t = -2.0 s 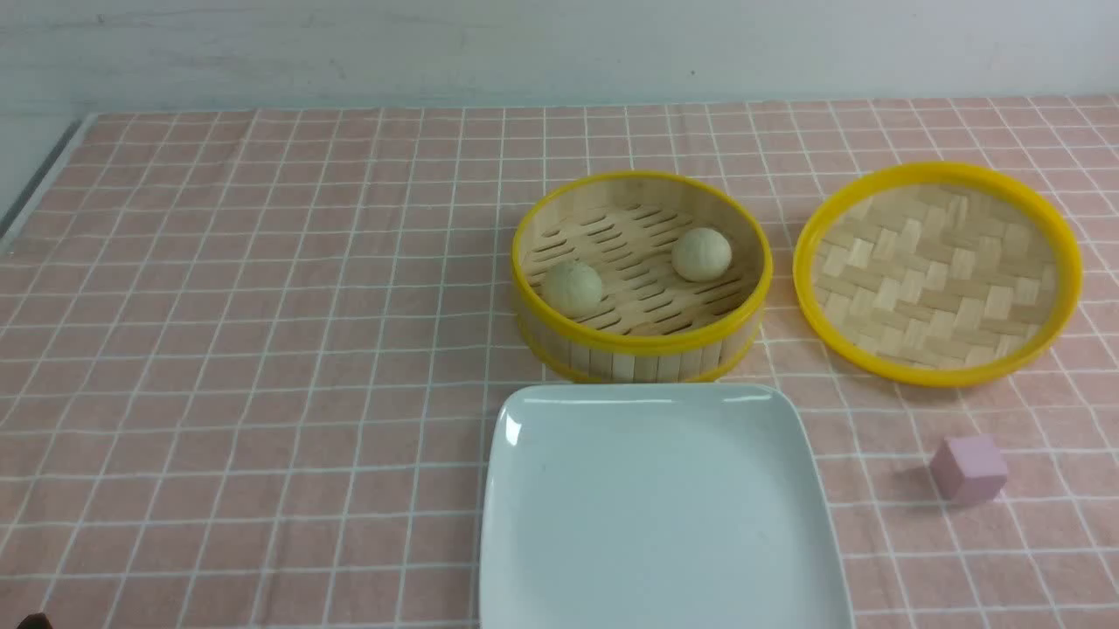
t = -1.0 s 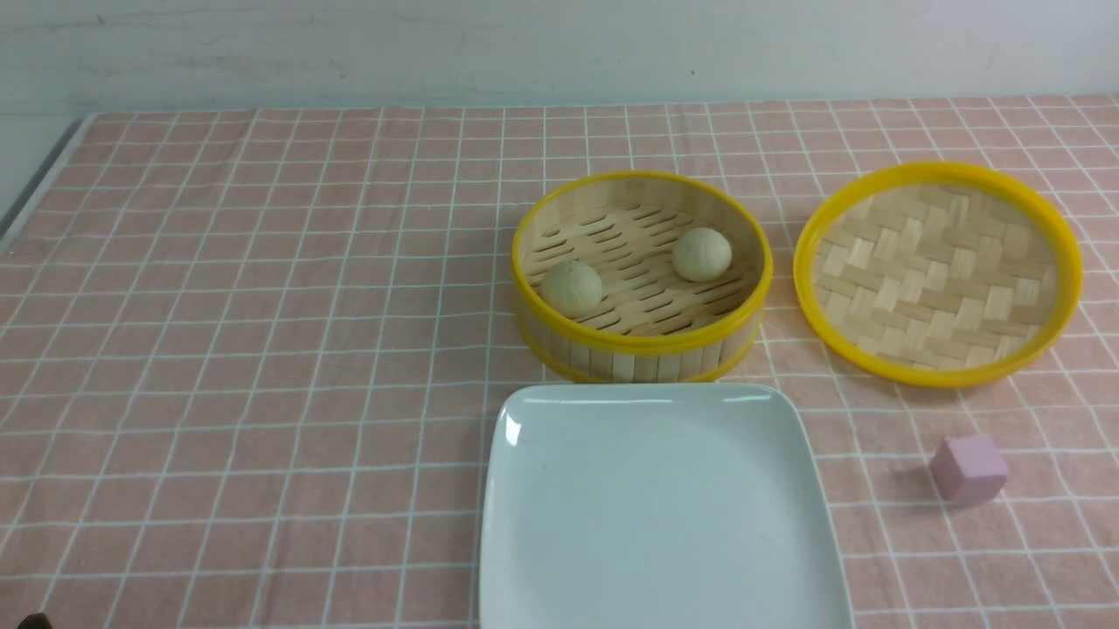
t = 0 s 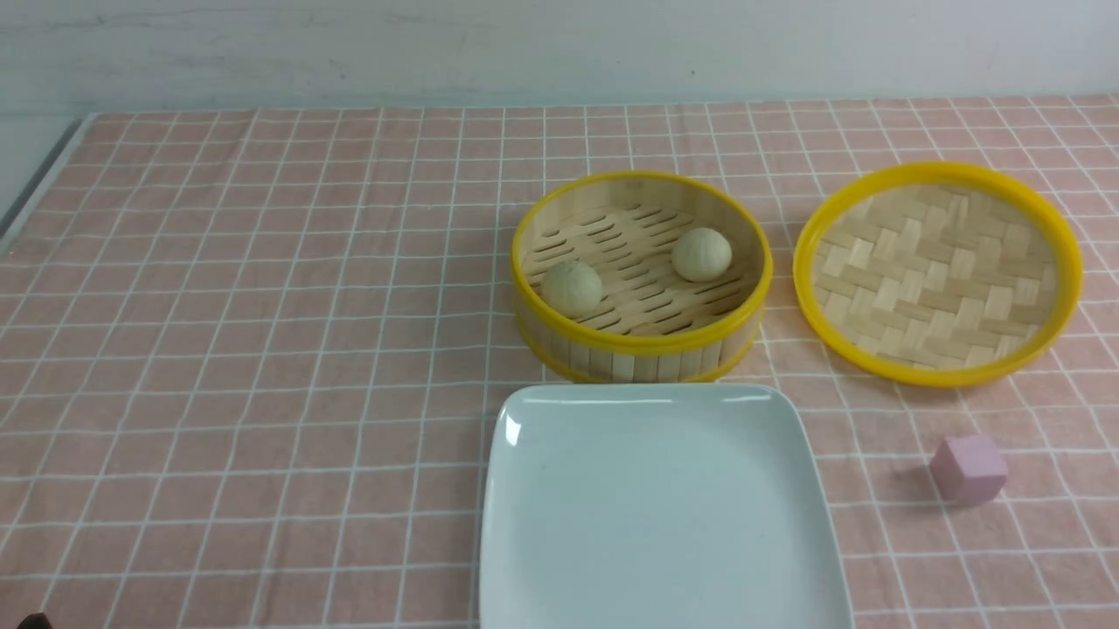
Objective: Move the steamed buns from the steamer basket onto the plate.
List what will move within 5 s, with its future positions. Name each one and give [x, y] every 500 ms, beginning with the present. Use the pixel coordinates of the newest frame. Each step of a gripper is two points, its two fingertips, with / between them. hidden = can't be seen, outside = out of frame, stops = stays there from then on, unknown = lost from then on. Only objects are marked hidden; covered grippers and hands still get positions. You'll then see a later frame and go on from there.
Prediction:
pale steamed bun: [701, 253] [701, 253] [701, 253] [701, 253] [701, 253] [701, 253] [701, 253] [701, 253] [701, 253] [705, 256] [727, 267]
robot's left gripper: outside/[23, 627] outside/[23, 627] outside/[23, 627] outside outside outside outside/[45, 326] [182, 314]/[260, 319] [335, 215]/[392, 229] [346, 208]/[403, 223] [344, 211]/[400, 225]
robot's right gripper: outside outside outside outside outside outside outside [925, 175]/[955, 159] [742, 213]/[767, 184] [701, 258]/[723, 231] [722, 215]/[723, 213]

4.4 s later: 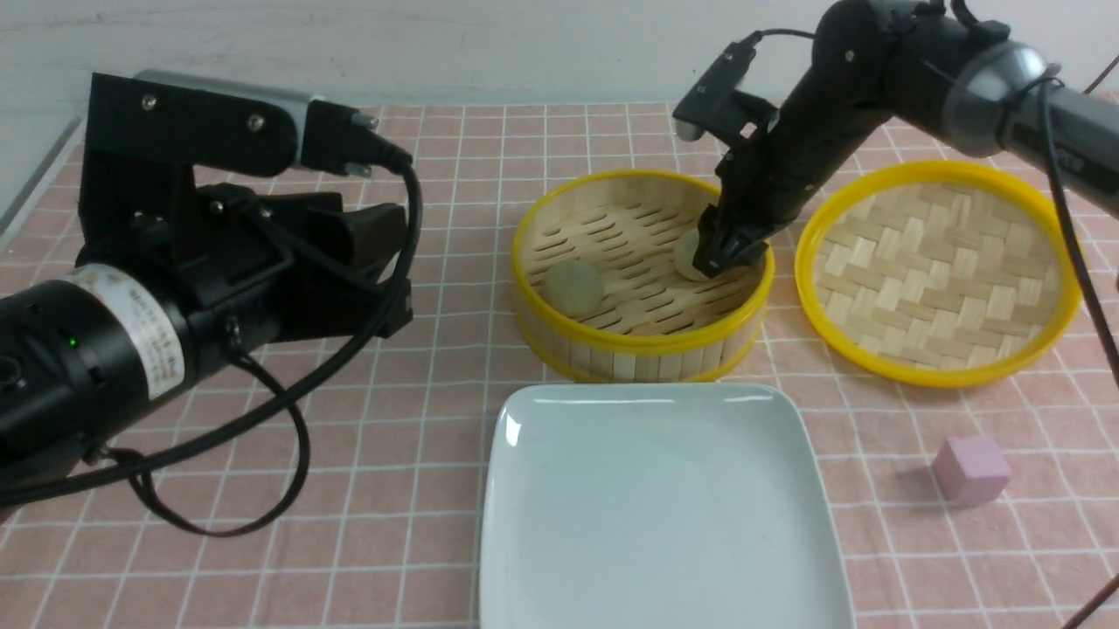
pale steamed bun: [701, 253] [722, 265] [744, 276] [757, 316] [737, 442] [719, 449] [715, 470] stops
robot's left gripper: [346, 208]/[403, 223] [345, 209]/[402, 223] [342, 210]/[399, 227] [348, 205]/[405, 223] [347, 205]/[404, 223] [342, 209]/[399, 228] [382, 206]/[436, 224] [414, 106]/[481, 124] [492, 213]/[551, 232] [576, 281]/[626, 306] [549, 152]/[598, 178]
robot's right gripper: [703, 252]/[725, 224] [713, 226]/[715, 224] [805, 29]/[808, 27] [763, 332]/[765, 331] [729, 436]/[732, 434] [706, 393]/[758, 344] [858, 94]/[934, 43] [1095, 161]/outside [1099, 184]/outside [1038, 316]/[1115, 253] [1055, 307]/outside

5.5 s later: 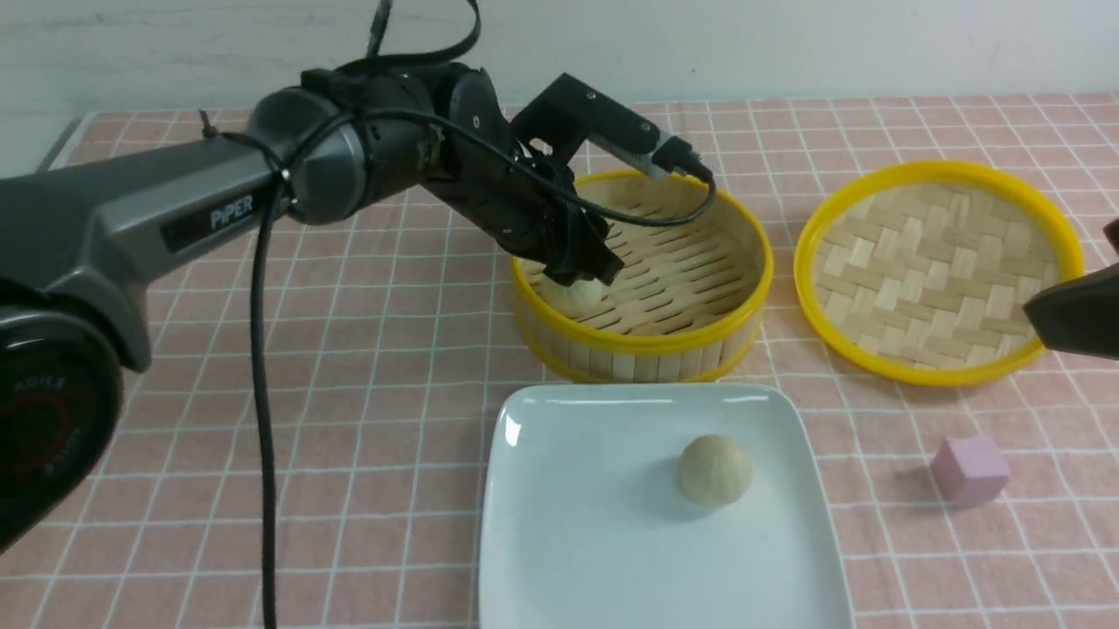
pale steamed bun: [572, 288] [572, 288] [495, 224] [491, 297] [558, 460] stops
robot's left gripper: [563, 235]/[602, 263] [565, 269]/[594, 292] [526, 156]/[529, 158] [510, 242]/[514, 244] [560, 441]/[563, 443] [553, 427]/[571, 438] [541, 364]/[589, 396] [187, 22]/[290, 65] outside outside outside
robot's right gripper: [1050, 315]/outside [1042, 320]/[1117, 256] [1042, 316]/[1114, 256] [1041, 317]/[1110, 255] [1038, 319]/[1105, 257] [1033, 321]/[1100, 258] [1027, 322]/[1092, 259] [1021, 171]/[1102, 109] outside outside outside

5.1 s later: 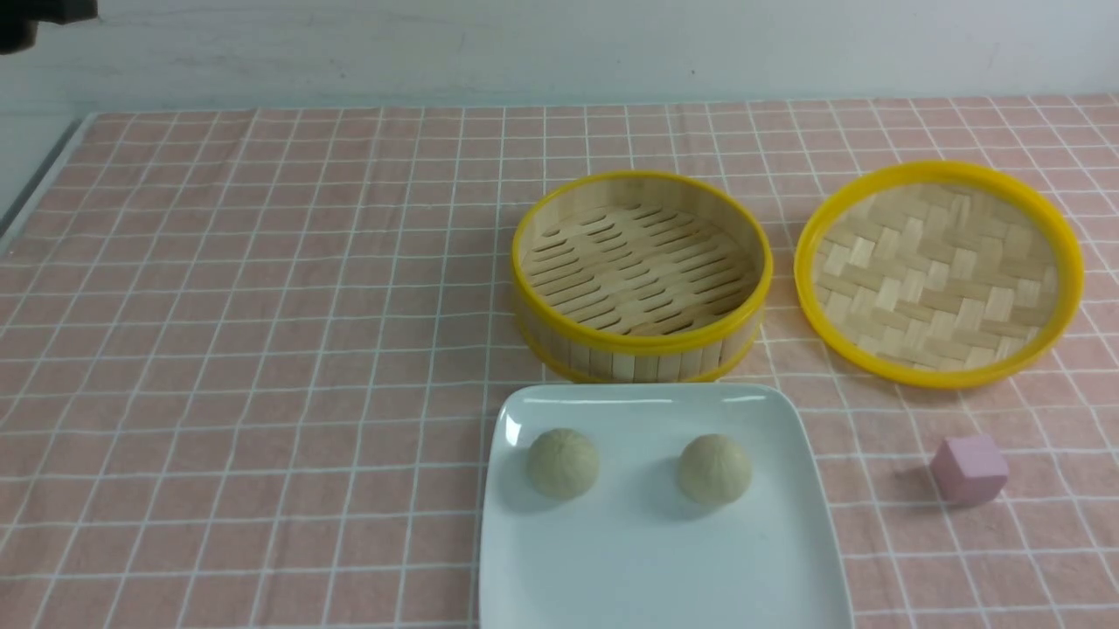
robot's left gripper: outside outside outside outside outside outside outside outside outside outside outside/[17, 445]

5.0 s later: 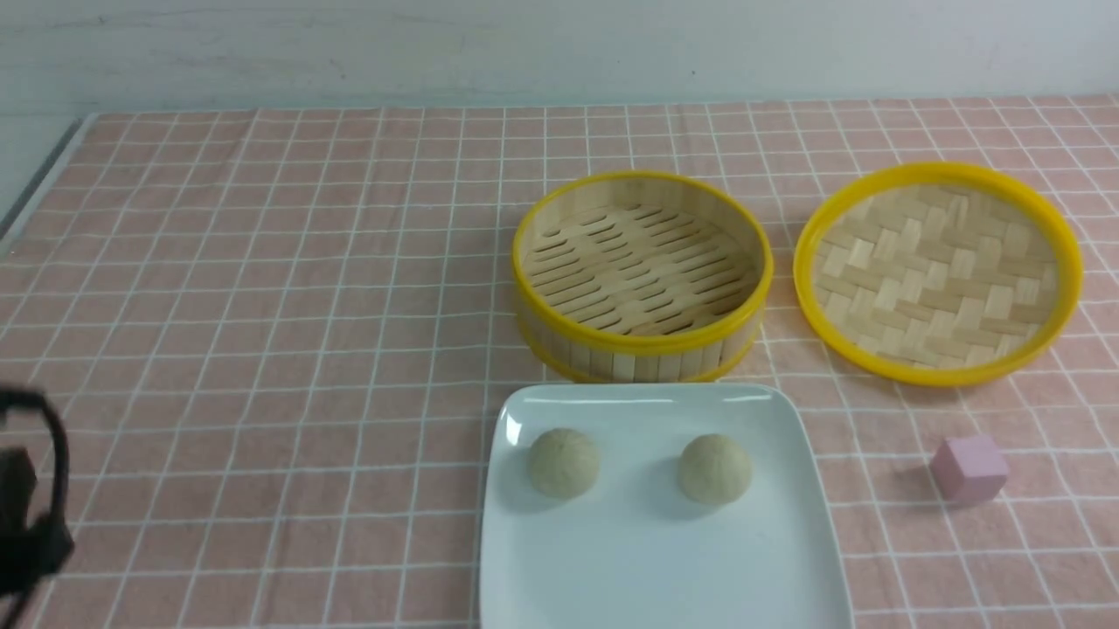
robot's left gripper: outside/[17, 445] outside outside outside outside/[27, 624] stops

